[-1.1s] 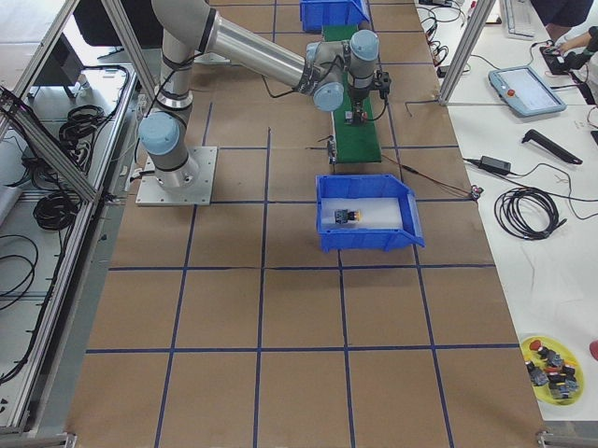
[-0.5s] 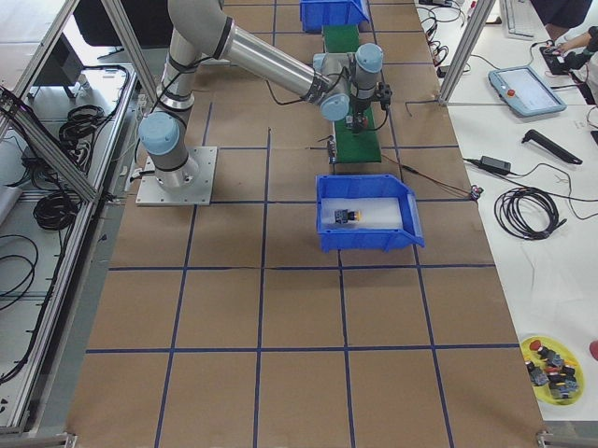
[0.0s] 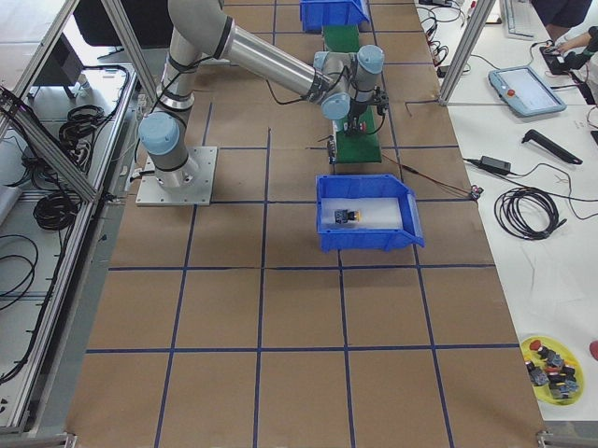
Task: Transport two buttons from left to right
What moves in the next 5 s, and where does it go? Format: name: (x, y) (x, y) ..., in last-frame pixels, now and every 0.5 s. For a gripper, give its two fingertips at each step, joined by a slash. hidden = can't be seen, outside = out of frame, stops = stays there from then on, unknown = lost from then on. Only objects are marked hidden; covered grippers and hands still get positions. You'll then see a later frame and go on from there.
red-capped push button: (356, 127) (359, 124) (361, 122) (368, 145) (376, 172) (383, 198) (383, 206) (383, 212) stops
robot's right gripper: (348, 126)/(348, 137) (349, 120)/(349, 129) (355, 123)/(356, 132) (354, 157)/(355, 167) (360, 187)/(361, 198) (374, 200)/(376, 211) (376, 208)/(378, 219) (374, 212)/(375, 223) (382, 196)/(386, 221) (385, 182)/(391, 207) (382, 166)/(387, 191)

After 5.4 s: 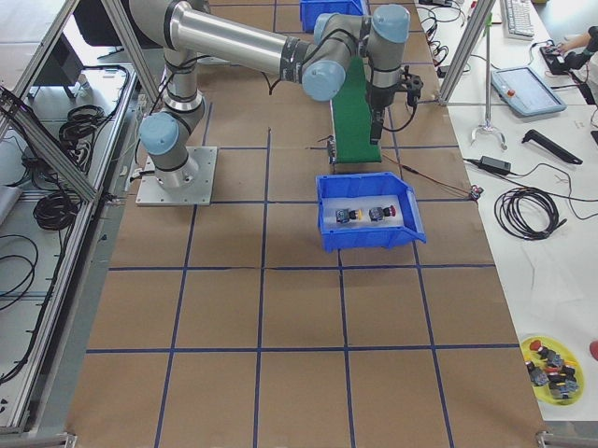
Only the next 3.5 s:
robot's right gripper: (377, 130)/(376, 153) (361, 81)/(361, 99) (331, 54)/(330, 70) (321, 47)/(319, 63) (319, 40)/(317, 58) stops

